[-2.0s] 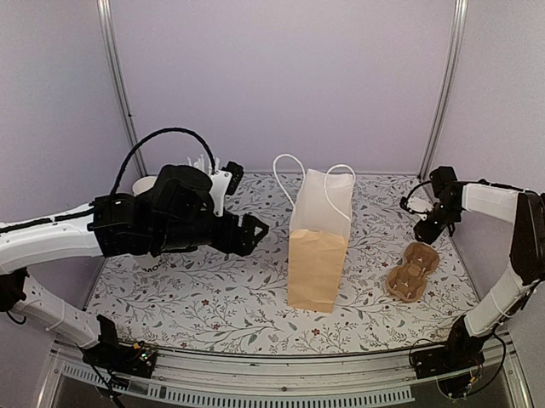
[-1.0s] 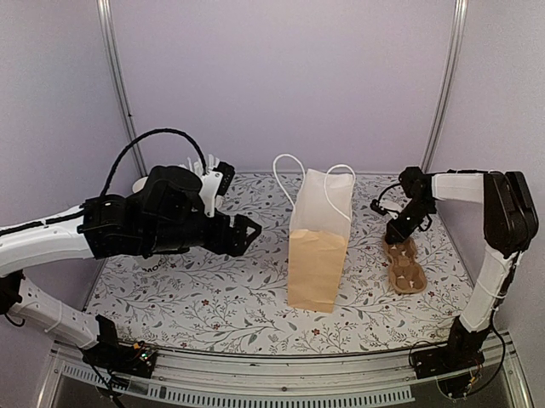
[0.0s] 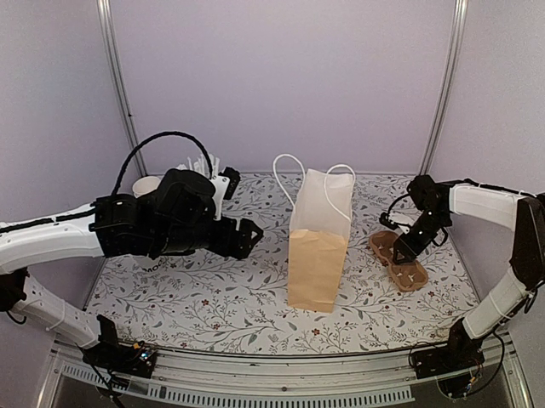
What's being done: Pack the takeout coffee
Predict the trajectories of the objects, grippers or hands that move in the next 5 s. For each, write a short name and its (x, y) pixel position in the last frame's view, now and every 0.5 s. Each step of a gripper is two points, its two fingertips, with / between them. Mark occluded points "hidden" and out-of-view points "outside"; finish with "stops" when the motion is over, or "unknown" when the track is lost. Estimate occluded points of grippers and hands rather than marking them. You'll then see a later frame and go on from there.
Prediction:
brown paper bag: (319, 241) (319, 241) (319, 241) (319, 241) (319, 241) (319, 241) (319, 241) (317, 244) (313, 246) (311, 250) (309, 253)
cardboard cup carrier: (399, 261) (399, 261) (399, 260) (399, 260) (401, 252) (403, 237) (402, 175) (376, 141) (353, 139) (346, 147) (342, 156)
robot's left gripper: (228, 224)/(262, 235) (227, 225)/(261, 234) (227, 225)/(261, 235) (227, 226)/(262, 236) (238, 219)/(271, 228) (274, 200)/(303, 202) (294, 204)/(313, 207) (294, 206)/(294, 206) (293, 208)/(293, 208) (289, 205)/(298, 211) (265, 189)/(281, 196)
robot's right gripper: (395, 261)/(405, 253) (394, 262)/(404, 254) (394, 262)/(403, 254) (395, 261)/(403, 255) (398, 249)/(405, 242) (399, 240)/(406, 233) (399, 178)/(407, 171) (375, 145)/(380, 135) (356, 146)/(358, 133) (352, 168)/(352, 153) (347, 166)/(348, 152)

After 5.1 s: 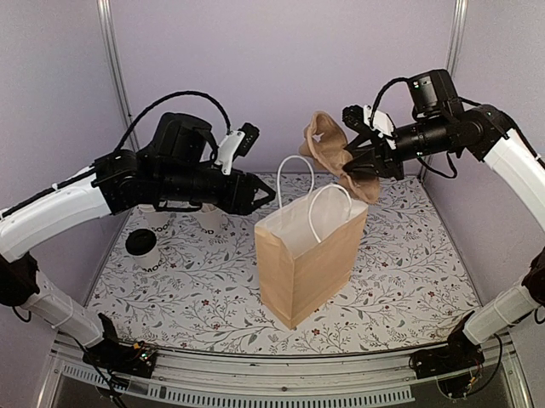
brown paper bag: (308, 253) (305, 258) (306, 260) (306, 262) (309, 263) (310, 263) (308, 263) (306, 270) (310, 274) (312, 281) (311, 284)
cardboard cup carrier: (341, 158) (315, 190) (309, 196) (310, 183) (316, 174) (322, 170) (322, 174) (323, 182) (324, 183) (325, 195) (329, 194)
robot's left gripper: (257, 189)/(273, 195) (242, 211)/(258, 216) (246, 216)/(262, 219) (262, 206)/(272, 212) (291, 210)/(309, 222) (317, 201)/(336, 214) (335, 220)/(350, 233) (345, 234)/(349, 239) (345, 250)/(347, 253) (346, 260)/(347, 263) (345, 268)/(346, 270)
robot's right gripper: (344, 168)/(344, 153) (317, 199)/(314, 183) (316, 210)/(313, 193) (314, 191)/(314, 175) (317, 183)/(318, 167) (322, 181)/(324, 165) (322, 181)/(323, 165) (327, 189)/(327, 172) (334, 195)/(332, 178) (339, 214)/(333, 196) (343, 211)/(335, 193)

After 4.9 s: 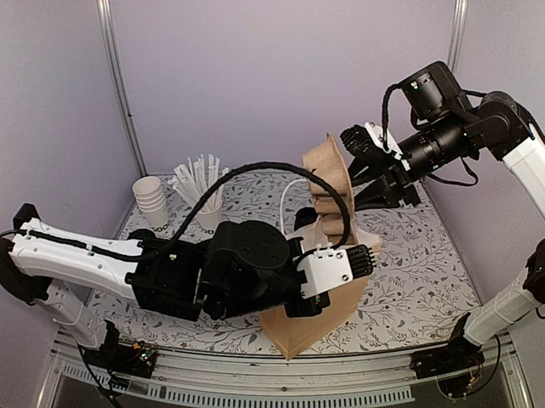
brown paper bag: (311, 284) (311, 287) (314, 285) (319, 282) (325, 282) (336, 278) (336, 277) (336, 277) (336, 277) (337, 277) (348, 314)
cardboard cup carrier: (330, 190) (324, 213) (319, 228) (322, 244) (325, 257) (333, 271) (333, 275) (334, 275) hidden hidden hidden
robot's left gripper: (344, 265)/(345, 268) (346, 276)/(346, 280) (297, 269)/(324, 330) (247, 288)/(288, 320) (258, 278)/(296, 303) (255, 277)/(291, 302) (252, 276)/(288, 301) (243, 262)/(278, 282) (264, 239)/(296, 238) (233, 200)/(267, 205) (291, 179)/(319, 202)
robot's right gripper: (344, 209)/(336, 191) (328, 225)/(322, 209) (330, 239)/(324, 224) (335, 247)/(329, 232) (339, 259)/(333, 244) (347, 266)/(340, 251) (345, 267)/(338, 251) (347, 264)/(340, 247) (348, 265)/(342, 247) (348, 237)/(340, 207) (356, 232)/(348, 195)

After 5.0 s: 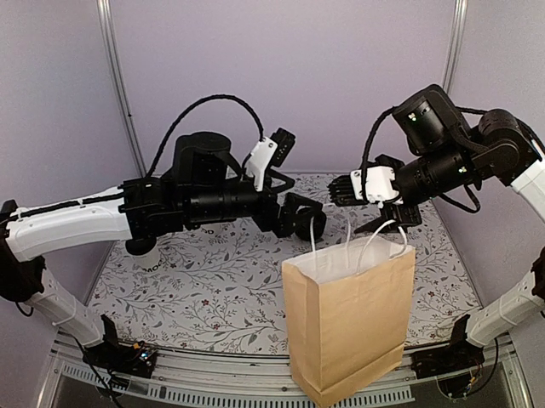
brown paper bag: (348, 317) (380, 355) (376, 348) (361, 330) (317, 280) (317, 303) (317, 340) (315, 358) (315, 299) (314, 278) (313, 279)
cardboard cup carrier: hidden (366, 372) (365, 371) (362, 372) hidden (309, 309) (307, 324) hidden hidden hidden hidden
robot's left gripper: (293, 184)/(320, 207) (295, 212)/(321, 224) (334, 253)/(357, 274) (355, 240)/(355, 240) (332, 211)/(332, 211) (337, 292)/(337, 292) (329, 353)/(329, 353) (328, 337)/(328, 337) (318, 193)/(319, 193) (287, 180)/(302, 198) (285, 219)/(298, 236)
robot's right gripper: (355, 232)/(347, 196) (354, 233)/(345, 197) (355, 226)/(348, 191) (385, 189)/(389, 162) (381, 211)/(385, 186) (377, 223)/(382, 199) (375, 226)/(380, 202) (374, 228)/(379, 205) (374, 215)/(379, 191) (374, 242)/(363, 209) (351, 288)/(334, 256)

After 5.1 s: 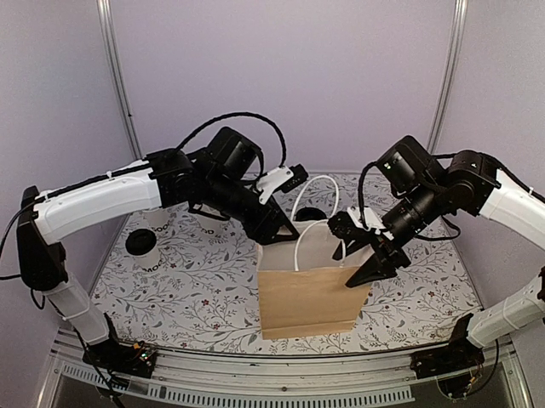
brown paper bag: (313, 279) (315, 252) (317, 225) (319, 217) (315, 226) (310, 244) stops
robot's left gripper: (287, 223)/(297, 238) (300, 216)/(300, 217) (308, 154)/(308, 154) (302, 154)/(302, 154) (300, 159)/(300, 159) (287, 150)/(308, 174) (215, 161)/(245, 181) (130, 214)/(162, 211) (127, 233)/(153, 229) (125, 239)/(155, 235) (126, 242)/(156, 239)
robot's right gripper: (347, 284)/(335, 259) (335, 244)/(335, 244) (343, 181)/(343, 181) (340, 179)/(340, 179) (339, 183)/(339, 182) (346, 194)/(347, 154) (377, 206)/(382, 172) (386, 226)/(397, 204) stops

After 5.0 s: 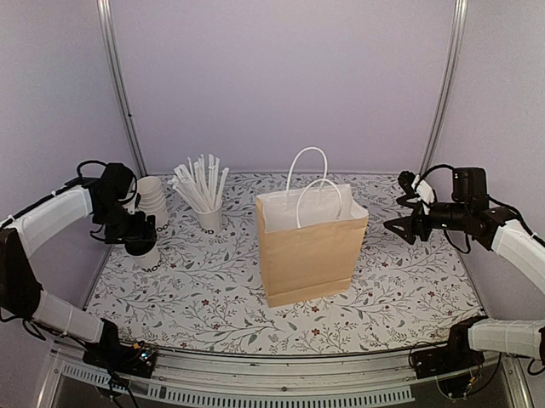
white coffee cup with black lid: (143, 250) (145, 251) (214, 273) (285, 296) (355, 319) (347, 315) (343, 311) stops
robot's left gripper: (126, 242)/(156, 239) (132, 241)/(154, 240) (185, 233)/(209, 238) (244, 275)/(271, 292) (350, 293)/(370, 315) (346, 282)/(372, 312) (355, 272)/(371, 330) (232, 154)/(266, 169) (230, 173)/(262, 184) (214, 182)/(245, 190) (210, 183)/(241, 189)
robot's right gripper: (385, 224)/(398, 201) (384, 227)/(396, 204) (384, 228)/(396, 205) (383, 228)/(395, 206) (390, 220)/(407, 201) (392, 219)/(410, 201) (391, 214)/(410, 190) (399, 252)/(395, 220) (381, 283)/(371, 255) (362, 302)/(351, 268) (354, 307)/(342, 272)

